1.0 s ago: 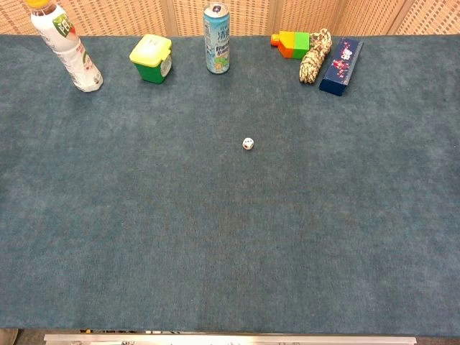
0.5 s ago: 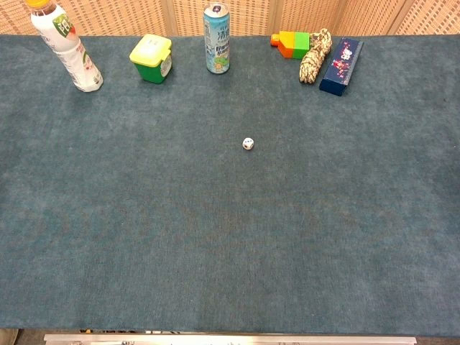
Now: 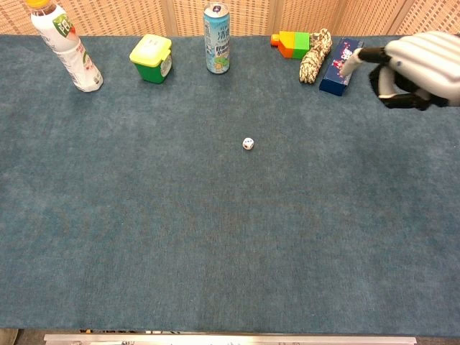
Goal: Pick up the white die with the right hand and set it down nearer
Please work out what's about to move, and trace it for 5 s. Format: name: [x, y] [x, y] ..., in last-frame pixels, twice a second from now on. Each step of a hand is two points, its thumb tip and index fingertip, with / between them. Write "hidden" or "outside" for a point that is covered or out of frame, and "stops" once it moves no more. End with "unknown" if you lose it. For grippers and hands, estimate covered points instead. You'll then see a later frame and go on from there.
white die: [248, 144] [248, 144] [248, 144] [248, 144] [248, 144] [248, 144] [248, 144] [255, 150] [253, 148] [253, 148] [259, 154]
white five-fingered robot hand: [386, 70]/[343, 74] [288, 80]/[260, 95] [255, 114]/[241, 132] [249, 111]/[234, 122] [249, 116]/[240, 134] [249, 119]/[241, 136] [244, 123]/[239, 139] [260, 127]/[252, 146] [274, 117]/[262, 136] [256, 124]/[247, 142] [264, 132]/[256, 149]

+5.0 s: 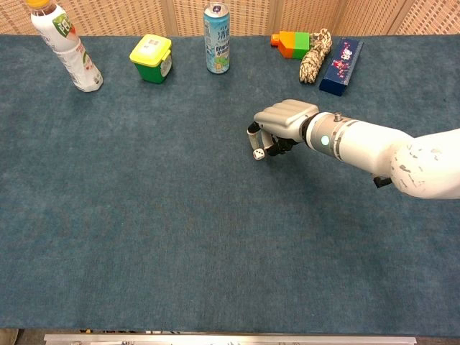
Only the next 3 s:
white die: [259, 154] [259, 163] [259, 164] [259, 172] [259, 180] stops
white five-fingered robot hand: [264, 132]/[256, 149] [277, 136]/[265, 155] [273, 137]/[263, 157] [269, 148]/[259, 165] [273, 150]/[261, 168] [355, 106]/[335, 113] [429, 91]/[407, 86]

